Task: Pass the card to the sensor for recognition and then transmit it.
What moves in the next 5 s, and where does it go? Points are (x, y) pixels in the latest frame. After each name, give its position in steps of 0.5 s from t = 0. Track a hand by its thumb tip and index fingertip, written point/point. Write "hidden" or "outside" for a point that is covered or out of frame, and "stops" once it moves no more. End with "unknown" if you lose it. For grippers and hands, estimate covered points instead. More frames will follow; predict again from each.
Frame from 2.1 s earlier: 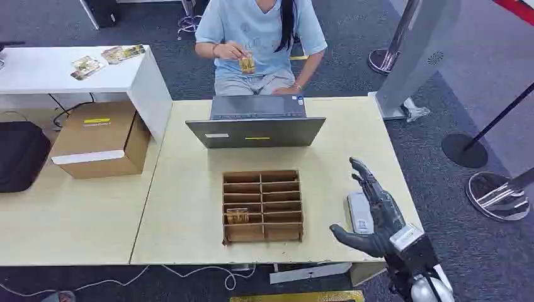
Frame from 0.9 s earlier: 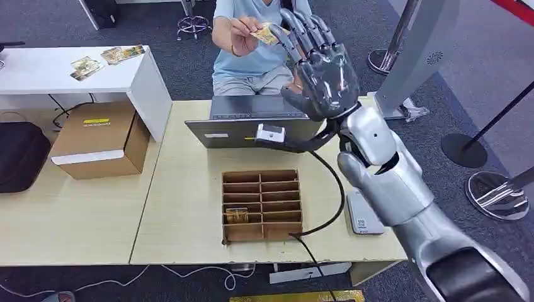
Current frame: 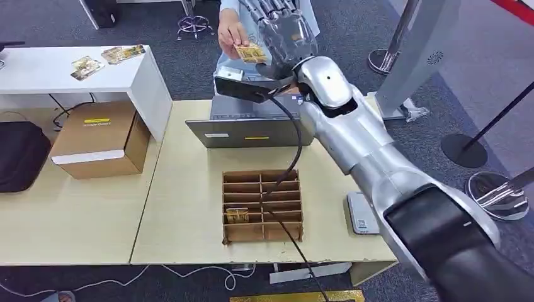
yellow printed card: (250, 53) (257, 38) (263, 25) (267, 17) (352, 35) (416, 66) (390, 128) (372, 160) (380, 155) (392, 162) (401, 183)
robot hand: (258, 67)/(243, 0) (260, 46)/(255, 11) (264, 30)/(265, 16) (269, 22)/(272, 9) (358, 38)/(366, 28) (422, 67)/(431, 60) (396, 129)/(403, 121) (378, 160)/(387, 151) (386, 156)/(394, 147) (399, 164)/(408, 156) (408, 184)/(417, 177)
human hand on the left: (246, 43)/(238, 44) (249, 40)/(242, 42) (246, 44)/(243, 48) (231, 59)/(236, 66) stops
human hand on the right: (288, 86)/(282, 92) (288, 86)/(282, 91) (290, 87)/(285, 93) (295, 90)/(293, 98) stops

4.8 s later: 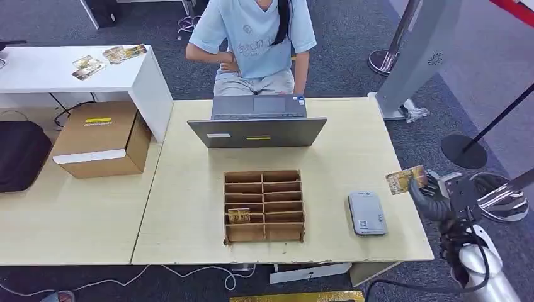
yellow printed card: (406, 179) (392, 189) (379, 195) (373, 196) (374, 196) (374, 197) (374, 197) (374, 197) (374, 194) (376, 197) (376, 199)
robot hand: (413, 181)/(422, 174) (397, 190)/(406, 184) (383, 196)/(393, 189) (377, 197)/(387, 190) (378, 197)/(388, 190) (378, 197)/(388, 191) (379, 198)/(388, 191) (378, 197)/(388, 191) (378, 194)/(388, 188) (380, 197)/(390, 191) (380, 199)/(390, 192)

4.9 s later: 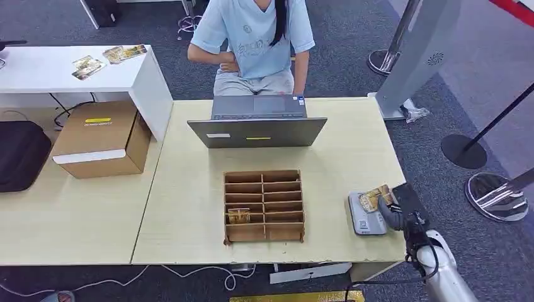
yellow printed card: (376, 199) (375, 199) (375, 198) (375, 197) (378, 184) (379, 164) (375, 144) (365, 128) (354, 115) (318, 72) (280, 60)
robot hand: (380, 199)/(390, 193) (378, 199)/(388, 192) (378, 198)/(388, 191) (378, 197)/(388, 190) (382, 185)/(391, 178) (384, 166)/(394, 157) (380, 147)/(390, 138) (367, 131)/(373, 122) (345, 119)/(343, 110) (322, 79)/(315, 71) (285, 66)/(276, 55)
human hand on the left: (232, 55)/(239, 68) (232, 55)/(239, 68) (232, 55)/(239, 68) (232, 55)/(239, 68) (232, 55)/(239, 68) (232, 55)/(239, 68) (232, 55)/(239, 68) (232, 55)/(239, 68) (232, 55)/(239, 68) (230, 55)/(237, 68) (243, 63)/(247, 74)

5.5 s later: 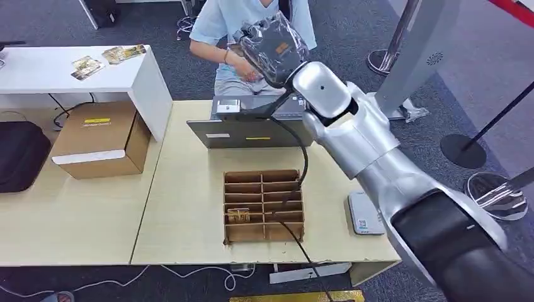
yellow printed card: (242, 48) (228, 54) (231, 53) (231, 52) (233, 49) (232, 44) (214, 39) (172, 33) (152, 41) (132, 49) (128, 50)
robot hand: (247, 53)/(238, 40) (233, 56)/(223, 44) (236, 56)/(228, 44) (241, 57)/(231, 41) (247, 52)/(249, 18) (304, 30)/(327, 2) (395, 58)/(424, 39) (486, 174)/(502, 135) (414, 202)/(432, 163) (342, 230)/(362, 191) (312, 246)/(328, 201)
human hand on the left: (256, 72)/(256, 79) (240, 62)/(244, 72) (235, 61)/(242, 73) (231, 58)/(239, 68) (230, 53)/(239, 60) (228, 48)/(237, 55) (212, 43)/(217, 49) (178, 35)/(170, 37) (218, 59)/(213, 63) (258, 84)/(256, 90) (264, 88)/(263, 95)
human hand on the right: (294, 93)/(294, 101) (293, 93)/(293, 101) (293, 93)/(293, 101) (293, 93)/(293, 101) (293, 93)/(293, 101) (292, 93)/(292, 101) (293, 93)/(293, 101) (294, 93)/(294, 101) (282, 92)/(281, 99) (270, 90)/(269, 96) (266, 90)/(264, 96)

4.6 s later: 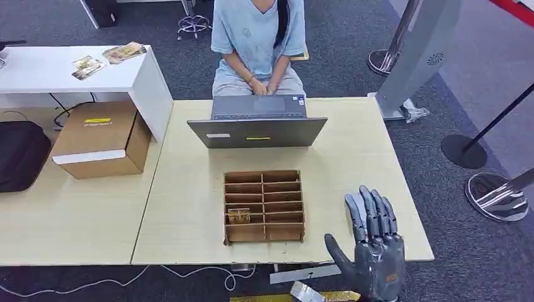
robot hand: (328, 236)/(348, 197) (309, 249)/(323, 203) (289, 261)/(298, 208) (271, 268)/(275, 211) (259, 255)/(255, 200) (247, 246)/(235, 195) (242, 243)/(228, 196) (247, 239)/(235, 197) (251, 234)/(243, 197) stops

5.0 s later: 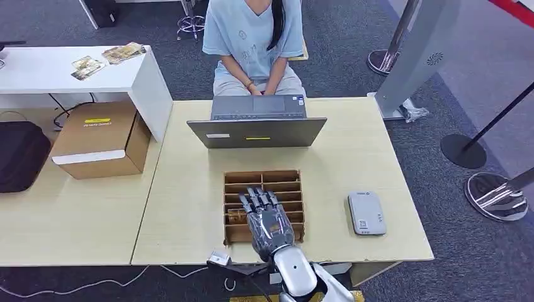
robot hand: (251, 232)/(241, 197) (250, 232)/(240, 198) (250, 232)/(240, 199) (250, 232)/(240, 200) (250, 231)/(240, 200) (250, 231)/(240, 201) (250, 231)/(240, 201) (250, 230)/(240, 201) (249, 225)/(241, 206) (248, 223)/(243, 210) (249, 224)/(244, 212)

